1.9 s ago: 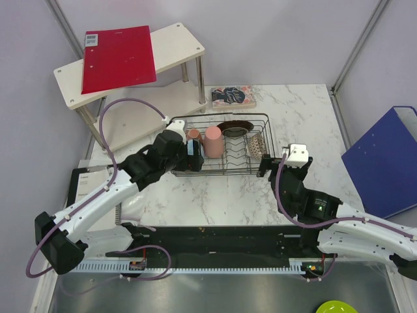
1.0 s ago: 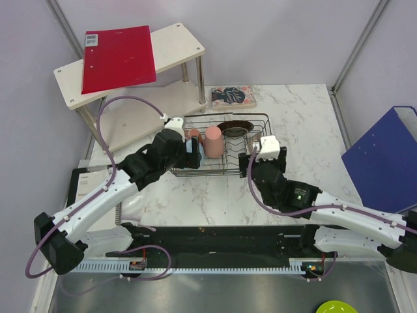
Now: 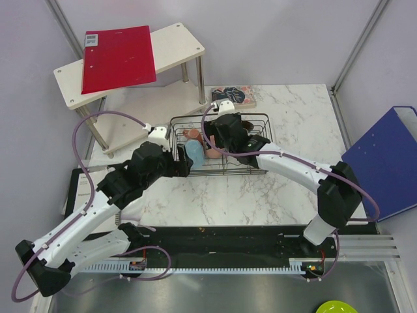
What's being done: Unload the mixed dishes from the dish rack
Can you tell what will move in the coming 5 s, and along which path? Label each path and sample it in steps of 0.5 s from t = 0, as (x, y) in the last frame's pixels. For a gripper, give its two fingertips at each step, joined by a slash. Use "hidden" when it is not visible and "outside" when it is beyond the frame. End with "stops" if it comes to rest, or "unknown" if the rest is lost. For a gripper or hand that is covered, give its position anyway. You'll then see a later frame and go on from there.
pink tumbler: (214, 142) (214, 142) (214, 142) (220, 138) (231, 129) (227, 139) (225, 142) (222, 145) (213, 152) (161, 135) (149, 143)
robot's left gripper: (170, 159)/(192, 161) (170, 162)/(191, 164) (170, 164)/(191, 166) (171, 165)/(192, 167) (174, 163)/(194, 164) (197, 153)/(209, 157) (203, 158)/(210, 164) (202, 155)/(208, 163) (209, 160)/(209, 160) (169, 141)/(169, 141) (155, 147)/(155, 147)
robot's right gripper: (207, 137)/(229, 131) (204, 138)/(224, 132) (208, 137)/(223, 133) (208, 133)/(224, 129) (230, 120)/(247, 117) (235, 140)/(241, 142) (239, 139)/(238, 139) (234, 142)/(233, 142) (227, 148)/(227, 147) (243, 139)/(260, 141) (249, 146)/(269, 147)

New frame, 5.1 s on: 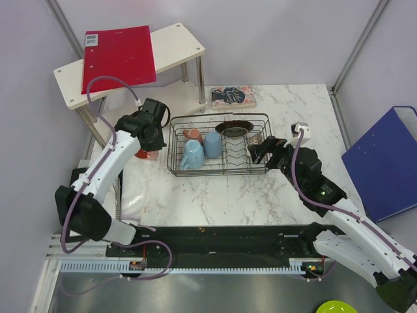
blue tumbler: (213, 145) (213, 145) (213, 145) (213, 145) (213, 145) (213, 145) (213, 145) (213, 145) (213, 145) (213, 145) (220, 131)
robot's left gripper: (156, 149)/(156, 149) (158, 147)/(158, 147) (158, 150)/(159, 150) (152, 156)/(159, 155) (149, 147)/(157, 146) (151, 142)/(160, 141) (176, 137)/(186, 139) (173, 146)/(183, 149) (176, 152)/(186, 155) (176, 151)/(186, 154) (173, 149)/(187, 152)
robot's right gripper: (250, 146)/(270, 147) (250, 147)/(271, 148) (249, 148)/(269, 149) (247, 149)/(267, 150) (246, 151)/(266, 151) (245, 152)/(265, 152) (228, 152)/(248, 148) (208, 147)/(229, 140) (203, 143)/(224, 137) (206, 142)/(221, 138) (216, 128)/(232, 125)

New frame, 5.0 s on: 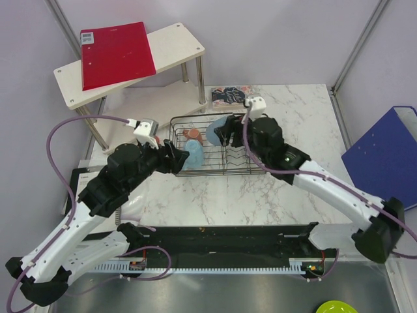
blue tumbler: (220, 130) (220, 141) (215, 146) (211, 147) (205, 148) (181, 173) (183, 197) (196, 200) (223, 194) (227, 199) (228, 201)
robot's left gripper: (171, 148)/(188, 152) (187, 149)/(201, 156) (196, 147)/(207, 156) (206, 152)/(213, 157) (207, 151)/(207, 151) (184, 177)/(184, 177) (188, 206)/(188, 206) (204, 205)/(204, 205) (230, 201)/(230, 201) (233, 211)/(233, 211) (229, 208)/(236, 216)
robot's right gripper: (218, 129)/(233, 125) (225, 139)/(229, 139) (222, 142)/(221, 145) (218, 146)/(215, 148) (219, 145)/(223, 142) (242, 144)/(261, 144) (245, 153)/(265, 152) (247, 156)/(268, 155) (263, 162)/(286, 162) (265, 149)/(289, 149) (274, 139)/(299, 140)

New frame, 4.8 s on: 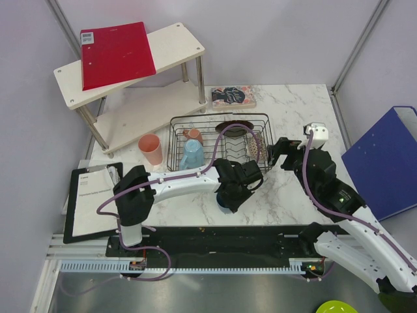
light blue mug: (193, 155) (193, 155) (193, 155) (193, 155) (193, 155) (193, 155) (194, 154) (188, 145) (204, 146) (219, 146) (223, 147)
robot's left gripper: (232, 210)/(234, 212) (229, 199)/(237, 208) (200, 148)/(223, 158) (171, 142)/(194, 144) (182, 142)/(204, 145) (185, 150)/(206, 154) (187, 151)/(203, 154) (177, 140)/(196, 143) (206, 142)/(216, 148) (217, 141)/(215, 150) (220, 141)/(215, 149)
robot's right gripper: (269, 146)/(293, 146) (277, 137)/(303, 139) (285, 135)/(311, 138) (278, 142)/(303, 144) (273, 146)/(297, 148) (272, 148)/(296, 149) (272, 149)/(295, 150) (270, 149)/(294, 150) (264, 150)/(285, 151) (258, 154)/(270, 149) (252, 154)/(258, 145)

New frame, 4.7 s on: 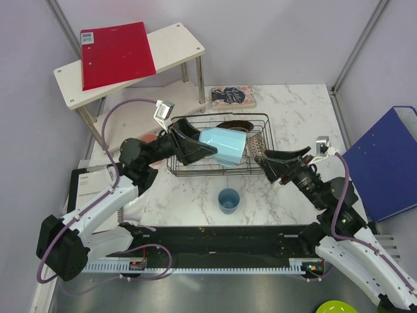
light blue mug: (223, 146) (223, 147) (223, 148) (230, 144) (252, 150) (269, 172) (265, 190) (257, 194) (255, 199) (252, 200) (251, 200)
robot's left gripper: (220, 141)/(217, 148) (220, 142)/(215, 150) (223, 145)/(218, 151) (220, 142)/(219, 147) (175, 130)/(193, 127) (172, 142)/(192, 138) (176, 153)/(195, 150) (176, 159)/(196, 155) stops
robot's right gripper: (255, 157)/(265, 150) (243, 151)/(249, 144) (230, 141)/(232, 138) (236, 138)/(237, 138) (260, 145)/(262, 145) (284, 168)/(286, 168) (275, 189)/(276, 189) (267, 191)/(268, 191) (262, 199)/(263, 199) (255, 195)/(267, 194) (257, 166)/(274, 165)

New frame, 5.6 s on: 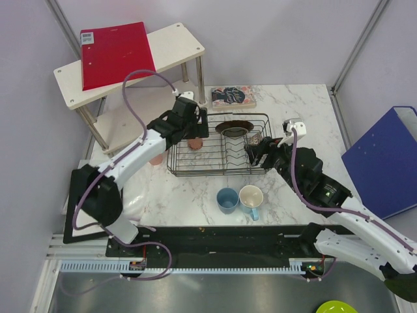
salmon patterned mug: (194, 138) (194, 138) (196, 137) (201, 134) (219, 130) (227, 153) (227, 157) (228, 157) (229, 158) (232, 155) (241, 165)
robot's left gripper: (184, 133)/(206, 131) (186, 133)/(206, 132) (189, 134)/(202, 134) (183, 134)/(197, 134) (211, 121)/(222, 127) (227, 147)/(226, 154) (228, 147)/(223, 152) (229, 147)/(224, 152) (228, 149)/(224, 153) (214, 127)/(220, 135) (189, 139)/(204, 143)
robot's right gripper: (246, 145)/(262, 142) (246, 148)/(262, 145) (246, 151)/(262, 147) (245, 151)/(262, 148) (252, 143)/(269, 142) (267, 151)/(278, 149) (249, 168)/(254, 162) (232, 168)/(237, 160) (232, 157)/(232, 157) (241, 142)/(241, 142) (251, 162)/(252, 162)

